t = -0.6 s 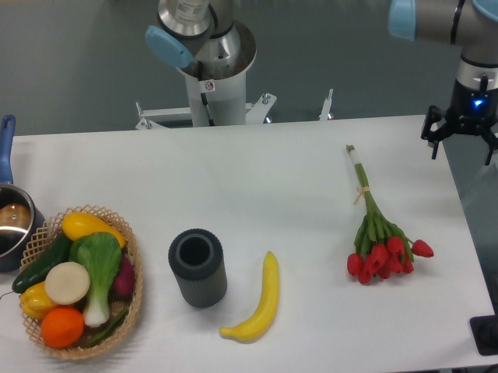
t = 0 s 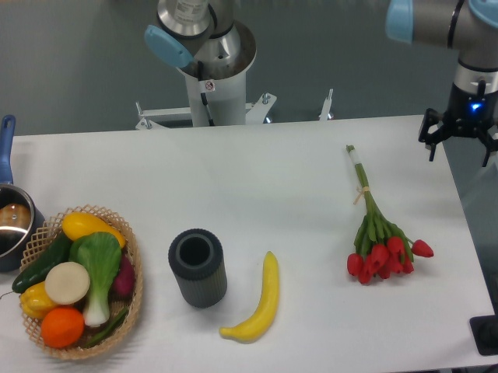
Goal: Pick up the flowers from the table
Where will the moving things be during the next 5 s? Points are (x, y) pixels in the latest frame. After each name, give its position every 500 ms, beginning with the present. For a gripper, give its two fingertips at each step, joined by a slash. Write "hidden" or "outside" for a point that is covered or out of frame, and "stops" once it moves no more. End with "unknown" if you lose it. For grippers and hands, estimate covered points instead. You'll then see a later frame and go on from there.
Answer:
red tulip bouquet: (381, 235) (381, 235) (381, 235) (381, 235) (381, 235) (381, 235) (385, 235) (395, 236) (404, 236) (379, 208) (348, 177)
gripper: (484, 162)/(434, 158) (454, 175)/(408, 173) (414, 194)/(372, 192) (398, 207)/(360, 206) (398, 205)/(359, 204) (388, 208)/(358, 206) (380, 208)/(363, 207) (375, 211)/(367, 210) (394, 208)/(383, 207) (392, 192)/(379, 190) (359, 180)/(345, 175)

